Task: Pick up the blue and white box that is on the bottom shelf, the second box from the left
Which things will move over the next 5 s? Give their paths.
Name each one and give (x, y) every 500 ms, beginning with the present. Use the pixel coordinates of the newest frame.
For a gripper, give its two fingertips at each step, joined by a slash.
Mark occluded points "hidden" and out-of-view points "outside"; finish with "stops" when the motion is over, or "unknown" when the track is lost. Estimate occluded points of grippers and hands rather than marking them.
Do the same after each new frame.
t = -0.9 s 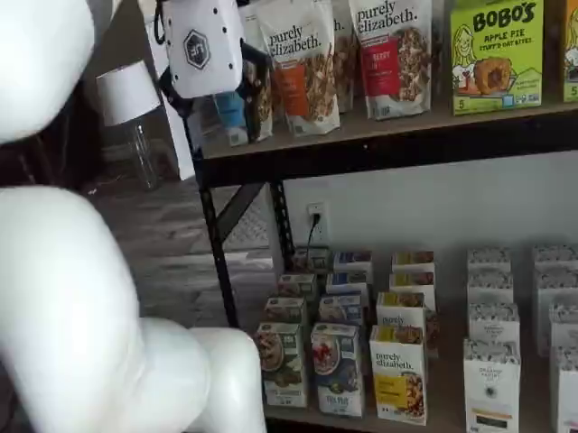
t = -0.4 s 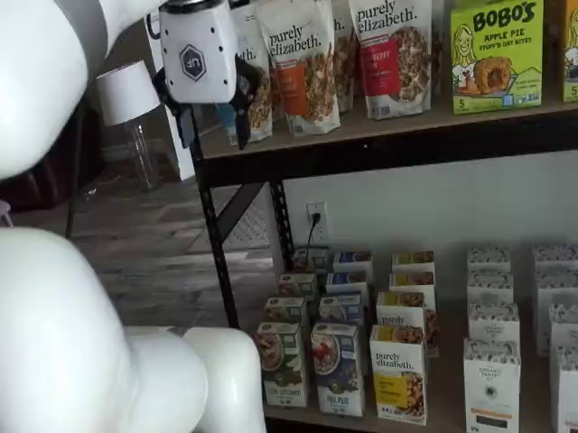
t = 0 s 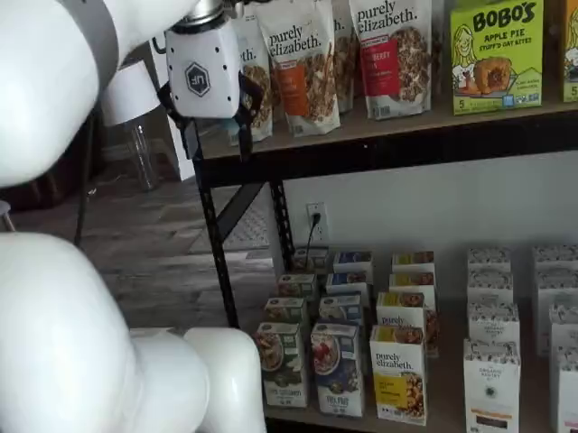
gripper: (194, 149)/(244, 152) (200, 175)/(248, 178) (203, 201)/(248, 206) (207, 228)/(250, 231) (220, 252)/(261, 253) (234, 270)/(275, 271) (241, 281)/(281, 283) (248, 289)/(286, 291) (251, 297)/(289, 301) (262, 300)/(299, 304) (269, 308)/(306, 312)

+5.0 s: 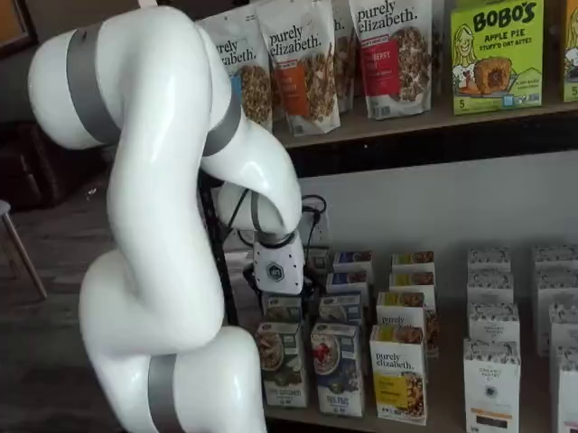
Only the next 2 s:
gripper: (269, 308)/(306, 312) (277, 318)/(313, 320) (284, 324)/(320, 325) (290, 325)/(324, 326) (294, 330)/(328, 331)

